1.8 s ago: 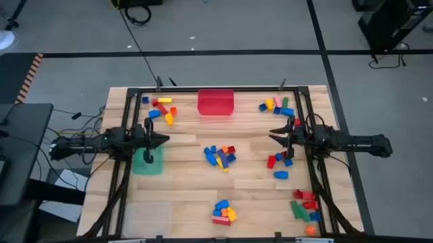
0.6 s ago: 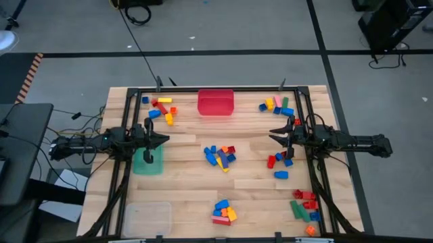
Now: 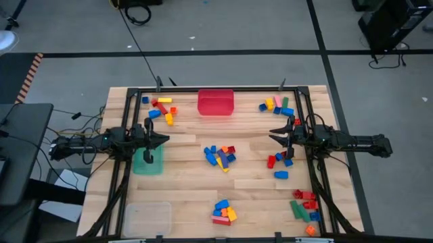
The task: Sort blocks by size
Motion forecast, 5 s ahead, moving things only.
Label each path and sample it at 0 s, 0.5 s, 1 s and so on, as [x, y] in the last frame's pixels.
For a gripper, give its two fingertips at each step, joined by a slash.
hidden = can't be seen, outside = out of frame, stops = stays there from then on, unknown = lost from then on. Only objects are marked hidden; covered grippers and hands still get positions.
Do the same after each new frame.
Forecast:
robot's right gripper: [268, 135]/[269, 131] [268, 135]/[269, 131] [268, 135]/[269, 131] [273, 130]/[273, 125] [283, 109]/[285, 105] [278, 122]/[279, 121] [275, 153]/[277, 153] [273, 161]/[280, 162] [265, 164]/[276, 166] [266, 159]/[276, 162] [266, 161]/[272, 162]

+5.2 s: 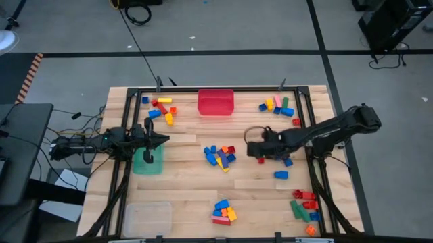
bright red block: [261, 158] hidden hidden hidden [219, 104] stops
robot's left gripper: [170, 138]/[170, 140] [170, 138]/[170, 140] [170, 138]/[170, 139] [170, 138]/[170, 140] [170, 138]/[170, 140] [170, 138]/[170, 140] [170, 138]/[170, 140] [170, 138]/[170, 140] [169, 133]/[169, 139] [169, 122]/[170, 128] [183, 134]/[185, 141]
robot's right gripper: [256, 153]/[261, 153] [233, 95]/[238, 94] [215, 96]/[219, 93] [215, 99]/[220, 95] [229, 97]/[233, 94] [244, 125]/[248, 124] [250, 152]/[250, 152] [244, 158]/[245, 158] [245, 158]/[245, 158] [245, 159]/[245, 159] [245, 162]/[245, 162]

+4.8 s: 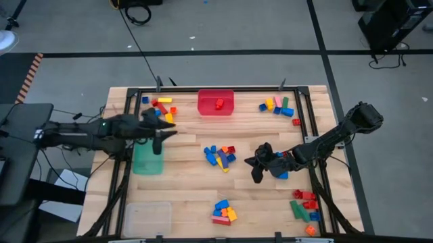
small blue block: [207, 151] [207, 151] [207, 151] hidden hidden hidden [169, 135] hidden hidden hidden hidden
robot's left gripper: [177, 128]/[179, 134] [195, 135]/[197, 145] [203, 144]/[203, 153] [210, 146]/[206, 155] [210, 149]/[207, 155] [205, 146]/[204, 152] [184, 133]/[186, 139] [148, 137]/[152, 142] [149, 145]/[152, 152] [150, 144]/[154, 153] [157, 135]/[162, 144]

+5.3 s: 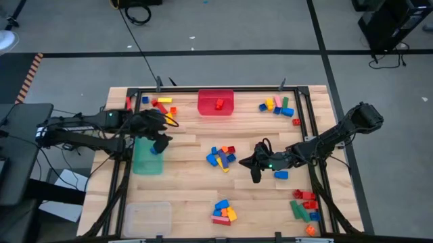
small blue block: hidden hidden hidden hidden [279, 156] hidden hidden hidden hidden hidden [234, 129]
robot's left gripper: [169, 129]/[174, 139] [179, 134]/[182, 145] [186, 136]/[189, 146] [187, 132]/[190, 143] [187, 132]/[190, 143] [189, 132]/[191, 142] [189, 132]/[192, 142] [189, 132]/[192, 142] [190, 131]/[193, 141] [193, 130]/[196, 140] [204, 122]/[206, 135]
robot's right gripper: [239, 162]/[239, 162] [238, 163]/[239, 162] [237, 157]/[238, 156] [229, 136]/[232, 129] [266, 138]/[271, 130] [277, 155]/[282, 147] [276, 160]/[279, 152] [278, 161]/[280, 154] [271, 158]/[273, 154] [235, 137]/[237, 134] [231, 133]/[232, 130]

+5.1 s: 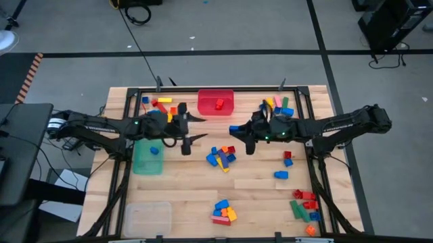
small blue block: [234, 129] [233, 128] [233, 128] [232, 129] [231, 129] [189, 132] [160, 139] [152, 153] [145, 164] stops
robot's left gripper: [208, 121]/[209, 134] [221, 121]/[223, 134] [233, 123]/[234, 137] [234, 126]/[234, 135] [231, 125]/[232, 134] [189, 121]/[193, 127] [156, 142]/[161, 147] [147, 149]/[154, 153] [151, 144]/[158, 149] [174, 137]/[177, 145] [179, 135]/[181, 145]
robot's right gripper: [229, 132]/[231, 129] [228, 131]/[229, 128] [228, 131]/[229, 128] [228, 133]/[229, 130] [228, 129]/[229, 124] [233, 134]/[236, 129] [234, 135]/[237, 130] [234, 135]/[238, 130] [234, 135]/[237, 130] [231, 134]/[234, 128] [213, 146]/[217, 138]

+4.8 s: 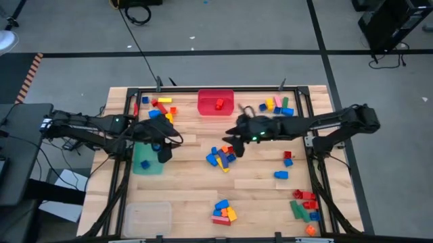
large blue block: [222, 205] [222, 205] [222, 205] [222, 205] [222, 205] [222, 205] [222, 205] [222, 204] [220, 203] [218, 192] [217, 142]
robot's left gripper: [179, 136]/[181, 146] [176, 135]/[178, 145] [171, 135]/[173, 145] [171, 136]/[173, 145] [176, 148]/[177, 157] [182, 162]/[183, 172] [185, 164]/[185, 174] [185, 163]/[185, 174] [185, 164]/[186, 174] [188, 164]/[188, 174] [194, 164]/[194, 174]
robot's right gripper: [221, 140]/[225, 133] [206, 157]/[210, 149] [204, 168]/[209, 161] [212, 164]/[216, 156] [228, 190]/[228, 180] [225, 207]/[222, 196] [229, 208]/[225, 197] [226, 209]/[222, 198] [224, 207]/[220, 198] [219, 201]/[218, 194] [218, 143]/[221, 138]

